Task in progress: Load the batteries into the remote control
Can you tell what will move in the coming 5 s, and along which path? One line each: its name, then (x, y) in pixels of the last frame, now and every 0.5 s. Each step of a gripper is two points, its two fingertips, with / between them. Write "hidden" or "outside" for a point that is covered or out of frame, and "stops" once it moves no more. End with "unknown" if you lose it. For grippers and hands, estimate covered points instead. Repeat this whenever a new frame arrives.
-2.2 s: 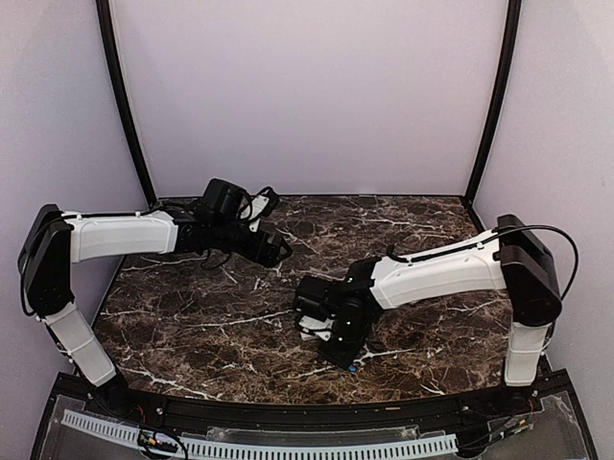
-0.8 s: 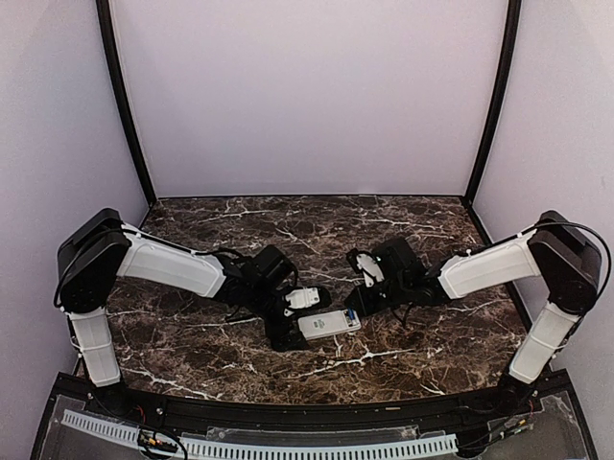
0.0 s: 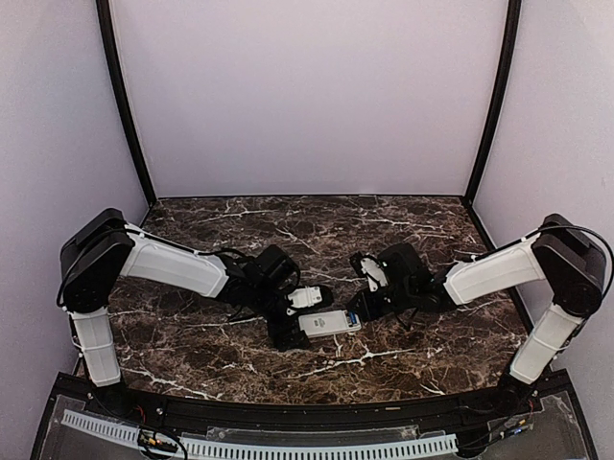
robot's left gripper: (302, 313)/(309, 346) (302, 312)/(309, 346) (306, 312)/(311, 346) (314, 314)/(317, 341) (317, 317)/(318, 337) stops
robot's right gripper: (348, 307)/(350, 307) (351, 313)/(357, 310) (349, 307)/(357, 303) (350, 304)/(352, 303) (350, 307)/(352, 306) (350, 308)/(352, 307) (351, 309)/(352, 309) (352, 311)/(352, 311) (355, 312)/(355, 312) (355, 302)/(355, 302) (352, 320)/(352, 320)

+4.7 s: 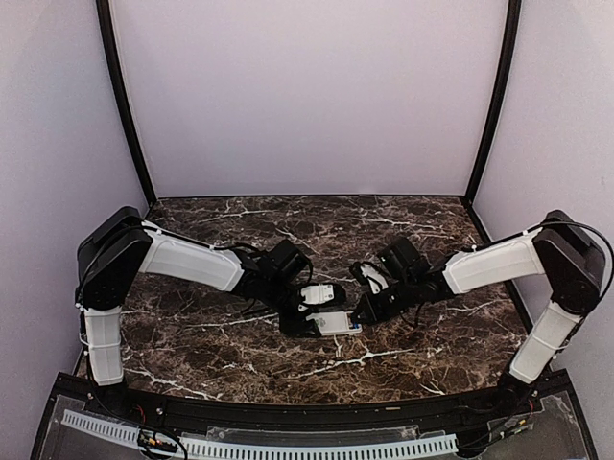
white battery cover: hidden hidden (410, 294) (409, 295) (404, 297) (374, 297) (350, 299) (341, 305) (339, 310) (340, 307) (346, 284)
robot's left gripper: (316, 316)/(318, 335) (316, 316)/(318, 335) (317, 307)/(320, 341) (320, 281)/(326, 318) (319, 253)/(327, 294) (316, 258)/(315, 303) (337, 265)/(320, 313) (337, 283)/(325, 311) (337, 299)/(331, 312) (332, 309)/(330, 314) (339, 288)/(339, 293)
robot's right gripper: (352, 319)/(352, 319) (356, 313)/(356, 313) (393, 284)/(409, 281) (401, 301)/(408, 298) (399, 303)/(399, 303) (373, 295)/(373, 295) (349, 306)/(349, 306) (341, 315)/(341, 315) (337, 316)/(337, 316) (337, 315)/(337, 313) (366, 294)/(368, 270)

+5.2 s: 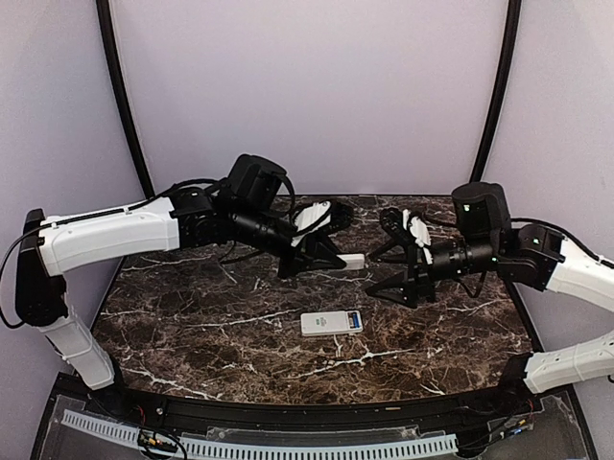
white battery cover: (350, 262) (347, 272) (345, 276) (346, 275) (357, 216) (369, 163) (366, 165) (366, 172) (376, 191) (371, 214) (369, 216)
robot's left gripper: (345, 262)/(344, 267) (342, 271)/(341, 275) (342, 274)/(341, 278) (343, 258)/(341, 281) (320, 204)/(328, 242) (336, 171)/(337, 182) (359, 170)/(356, 177) (363, 176)/(363, 176) (372, 194)/(372, 194) (368, 217)/(368, 217) (367, 219)/(367, 219)
robot's right gripper: (367, 291)/(370, 259) (354, 279)/(355, 260) (350, 276)/(350, 274) (351, 275)/(351, 272) (364, 215)/(364, 213) (378, 163)/(379, 162) (375, 168)/(375, 167) (372, 176)/(374, 172) (392, 205)/(399, 195) (381, 217)/(384, 212) (375, 215)/(376, 213)

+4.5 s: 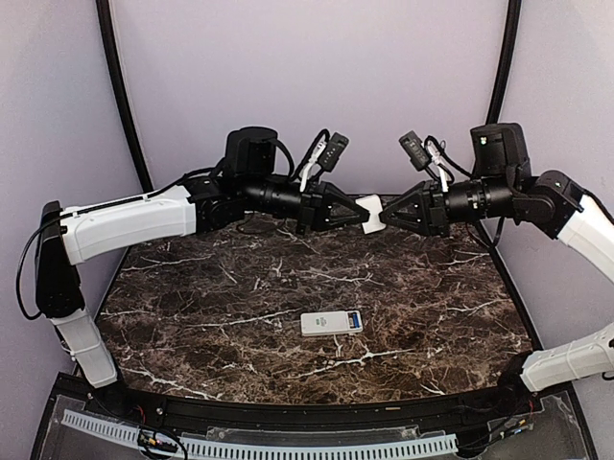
white battery cover: (371, 214) (369, 216) (370, 219) (369, 224) (369, 229) (373, 240) (377, 271) (378, 285) (379, 283) (370, 253) (381, 170)
robot's left gripper: (368, 217)/(368, 217) (367, 219)/(367, 219) (367, 222)/(367, 222) (367, 217)/(366, 227) (362, 221)/(362, 222) (362, 223)/(362, 226) (317, 266)/(329, 296) (318, 304)/(320, 337) (306, 310)/(308, 329) (310, 268)/(315, 311) (330, 159)/(359, 209)
robot's right gripper: (381, 217)/(384, 212) (375, 215)/(376, 213) (371, 218)/(371, 215) (369, 224)/(369, 223) (373, 231)/(373, 230) (373, 236)/(373, 236) (379, 288)/(379, 288) (378, 284)/(378, 284) (379, 283)/(379, 283) (368, 255)/(369, 255) (384, 163)/(384, 163)

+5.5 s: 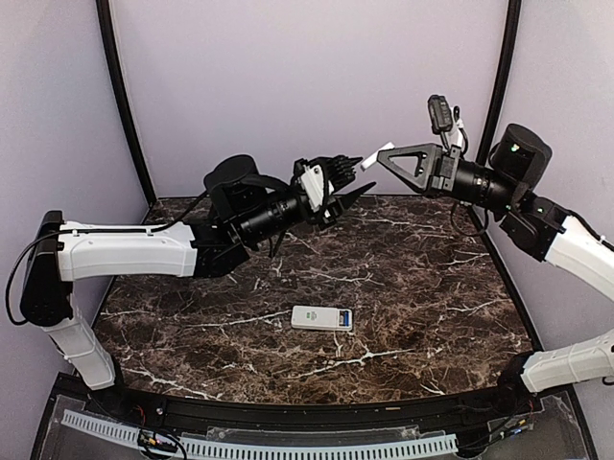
white battery cover: (377, 156) (375, 158) (373, 162) (374, 161) (364, 156) (361, 157) (362, 165) (359, 161) (357, 161) (364, 169) (367, 216)
robot's left gripper: (361, 160)/(373, 183) (362, 160)/(372, 178) (365, 165)/(368, 171) (362, 156)/(365, 161) (351, 154)/(353, 157) (350, 153)/(351, 156) (350, 161)/(352, 163) (350, 162)/(351, 165) (351, 165)/(354, 172) (349, 172)/(359, 201) (337, 182)/(352, 230)
robot's right gripper: (378, 156)/(378, 156) (375, 159)/(375, 159) (373, 165)/(373, 166) (384, 162)/(386, 171) (381, 166)/(385, 181) (366, 155)/(368, 169) (356, 157)/(358, 167) (355, 154)/(355, 158) (354, 155)/(355, 158) (363, 154)/(363, 156) (362, 221)/(363, 223)

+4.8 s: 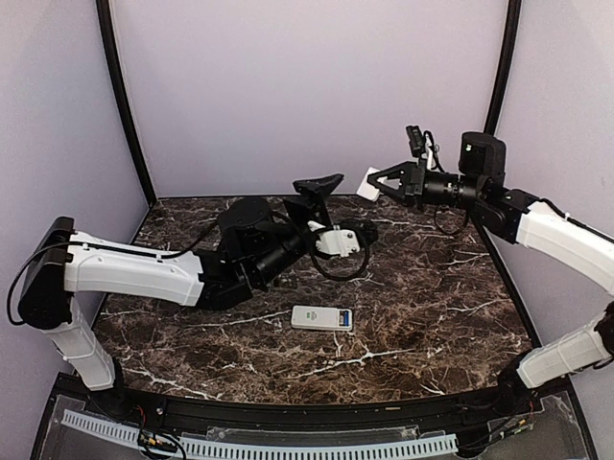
white battery cover: (371, 184) (361, 265) (356, 303) (354, 311) (354, 316) (355, 318) (358, 319) (360, 319) (362, 325) (366, 326) (365, 329)
robot's left gripper: (341, 177)/(354, 220) (300, 235)/(315, 270) (290, 275)/(306, 305) (289, 283)/(304, 313) (289, 284)/(304, 313) (289, 284)/(304, 313) (289, 284)/(304, 313) (288, 285)/(303, 315) (285, 288)/(300, 317) (295, 269)/(306, 303) (289, 285)/(297, 321)
robot's right gripper: (368, 181)/(368, 182) (357, 285)/(359, 286) (350, 307)/(351, 309) (350, 312)/(351, 313) (351, 313)/(352, 315) (351, 314)/(352, 317) (352, 312)/(356, 316) (356, 311)/(362, 316) (360, 318)/(362, 319) (362, 315)/(366, 318) (373, 313)/(381, 317)

